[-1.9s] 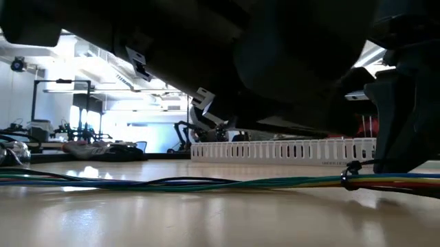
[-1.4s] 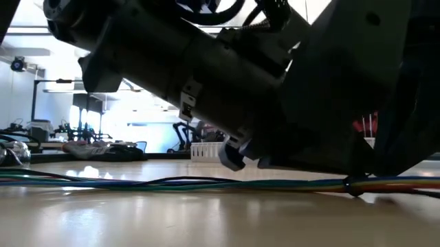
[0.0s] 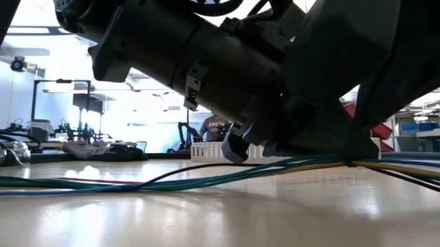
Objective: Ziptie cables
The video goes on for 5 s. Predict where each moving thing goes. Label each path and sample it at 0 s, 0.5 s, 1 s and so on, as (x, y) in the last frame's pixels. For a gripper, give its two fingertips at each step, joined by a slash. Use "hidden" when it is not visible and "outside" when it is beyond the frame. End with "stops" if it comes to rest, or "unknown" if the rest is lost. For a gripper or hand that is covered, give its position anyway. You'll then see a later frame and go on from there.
multicolored wire bundle: (220, 178) (220, 181) (220, 182) (220, 178) (220, 177) (220, 174) (220, 176) (220, 179) (220, 182) (217, 181) (211, 180)
black zip tie: (351, 156) (347, 173) (342, 176) (334, 170) (333, 168) (326, 158) (327, 162) (331, 171) (334, 180) (335, 181) hidden
left gripper: (375, 154)/(354, 155) (373, 169)/(354, 172) (369, 174)/(351, 176) (361, 165)/(342, 168) (361, 159)/(341, 162) (356, 147)/(335, 149) (340, 125)/(319, 129) (321, 102)/(301, 108) (303, 79)/(283, 87) (290, 80)/(276, 87) (291, 89)/(285, 94)
right gripper: (354, 126)/(363, 130) (368, 86)/(378, 89) (375, 129)/(385, 134) (359, 140)/(370, 144) (352, 139)/(363, 144) (345, 140)/(356, 146) (338, 144)/(355, 148) (331, 148)/(355, 149) (324, 152)/(355, 151) (330, 178)/(349, 194) (384, 161)/(404, 171)

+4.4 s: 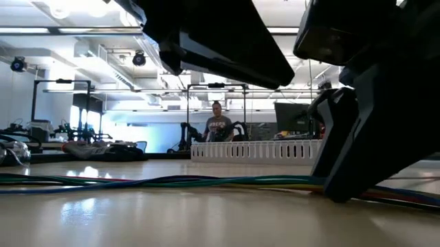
multicolored wire bundle: (220, 182) (206, 180) (230, 180) (244, 176) (255, 172) (257, 172) (260, 172) (260, 172) (260, 172) (260, 172) (258, 160)
white slotted cable duct: (285, 152) (285, 152) (285, 152) (288, 152) (294, 152) (311, 152) (327, 151) (325, 151) (312, 145) (290, 139) (281, 143)
left gripper: (291, 80)/(275, 87) (287, 82)/(280, 87) (307, 118)/(302, 121) (303, 129)/(298, 131) (301, 138)/(295, 138) (305, 136)/(299, 137) (309, 135)/(302, 137) (305, 142)/(289, 145) (300, 145)/(278, 150) (293, 138)/(277, 141) (279, 124)/(269, 128)
right gripper: (316, 182)/(335, 200) (384, 161)/(404, 171) outside outside (420, 46)/(437, 48) (417, 43)/(435, 45) (414, 40)/(433, 43) (414, 40)/(433, 43) (415, 40)/(433, 43) (415, 40)/(433, 43) (399, 36)/(416, 39)

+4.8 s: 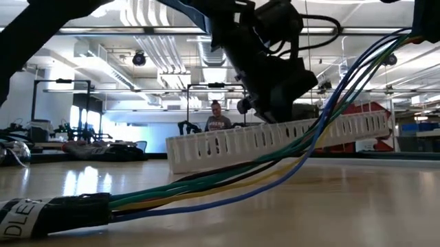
multicolored wire bundle: (260, 173) (256, 142) (252, 110) (247, 79) (208, 53) (157, 20) (172, 37) (227, 84) (258, 122) (275, 141) (268, 152)
black zip tie: hidden hidden hidden (297, 10) hidden hidden (245, 7) (280, 29) (304, 62) hidden hidden
white slotted cable duct: (280, 141) (282, 145) (283, 149) (285, 153) stops
left gripper: (289, 132)/(278, 134) (264, 112)/(255, 119) (239, 93)/(232, 104) (214, 73)/(209, 89) (150, 84)/(146, 91) (119, 44)/(114, 47) (108, 66)/(103, 68) (124, 98)/(118, 101) (155, 124)/(151, 128) (158, 123)/(154, 127) (161, 121)/(157, 126)
right gripper: (415, 40)/(433, 43) (375, 31)/(389, 33) (335, 23)/(346, 24) (295, 14)/(302, 15) outside outside (243, 12)/(250, 12) (280, 32)/(286, 33) (305, 64)/(311, 64) (334, 102)/(342, 103) (338, 134)/(346, 135)

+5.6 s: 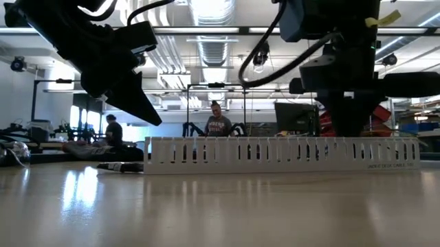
multicolored wire bundle: (265, 158) (265, 159) (265, 159) (265, 159) (266, 159) (270, 158) (274, 160) (275, 161) (270, 157) (261, 160) (259, 163)
white slotted cable duct: (282, 155) (284, 155) (284, 155) (284, 155) (284, 155) (287, 155) (293, 156) (294, 156) (284, 155) (287, 155) (287, 155)
left gripper: (161, 121)/(157, 126) (162, 120)/(158, 125) (165, 119)/(161, 123) (166, 120)/(162, 124) (172, 116)/(168, 121) (180, 108)/(176, 113) (184, 103)/(180, 108) (198, 135)/(187, 139) (191, 156)/(177, 157) (188, 160)/(173, 160) (189, 160)/(174, 160)
right gripper: (342, 145)/(352, 145) (343, 121)/(361, 124) (341, 123)/(353, 125) (339, 137)/(355, 139) (349, 132)/(362, 135) (382, 130)/(390, 132) (383, 128)/(391, 130) (377, 126)/(385, 127) (397, 123)/(406, 123) (379, 135)/(388, 136) (354, 150)/(366, 152)

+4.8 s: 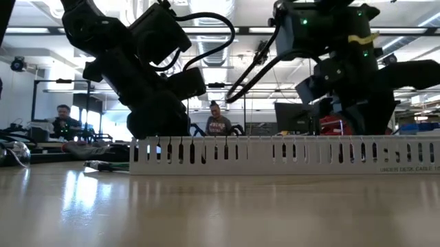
multicolored wire bundle: (260, 163) (258, 164) (255, 164) (252, 164) (244, 165) (239, 163) (241, 162) (214, 166) (164, 171) (151, 174) (162, 175)
black zip tie: hidden hidden (333, 117) (331, 106) (313, 85) (302, 102) (310, 122) (308, 117) (293, 107) (287, 99) (286, 93)
white slotted cable duct: (287, 155) (287, 155) (286, 155) (280, 155) (273, 156) (264, 152) (264, 151) (245, 150) (210, 148) (205, 150) (220, 156)
left gripper: (188, 160)/(173, 160) (191, 160)/(176, 160) (193, 160)/(178, 160) (188, 160)/(173, 160) (177, 161)/(161, 161) (165, 155)/(150, 155) (169, 148)/(158, 149) (169, 144)/(159, 145) (159, 142)/(146, 142) (163, 143)/(152, 143) (177, 148)/(170, 148)
right gripper: (364, 150)/(377, 151) (332, 152)/(345, 153) (320, 123)/(333, 123) (327, 99)/(339, 99) (339, 70)/(346, 69) (340, 91)/(345, 91) (393, 105)/(400, 108) (387, 113)/(396, 117) (317, 137)/(325, 141) (295, 144)/(305, 150) (305, 139)/(318, 149)

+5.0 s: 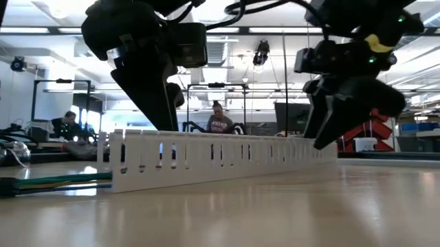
multicolored wire bundle: (162, 175) (164, 175) (168, 176) (256, 195) (287, 202) (301, 201) (308, 194) (255, 171) (199, 167) stops
black zip tie: (286, 93) (277, 110) (286, 124) hidden (172, 125) (174, 113) (167, 101) (139, 99) (137, 94) (140, 86) (144, 86)
white slotted cable duct: (220, 156) (225, 157) (218, 157) (263, 160) (272, 161) (278, 161) (272, 159) (205, 158) (162, 159) stops
left gripper: (177, 148)/(170, 148) (160, 121)/(155, 123) (157, 158)/(143, 161) (183, 166)/(173, 171) (158, 137)/(153, 142) (154, 113)/(150, 117) (149, 92)/(145, 95) (126, 75)/(121, 78) (116, 61)/(111, 65) (121, 60)/(116, 64) (177, 95)/(172, 99)
right gripper: (305, 139)/(318, 149) (337, 134)/(355, 135) (325, 154)/(341, 163) (247, 142)/(261, 149) (245, 121)/(254, 127) (251, 136)/(265, 140) (252, 155)/(272, 158) (241, 155)/(258, 158) (261, 132)/(275, 134) (313, 112)/(328, 114) (335, 136)/(348, 141)

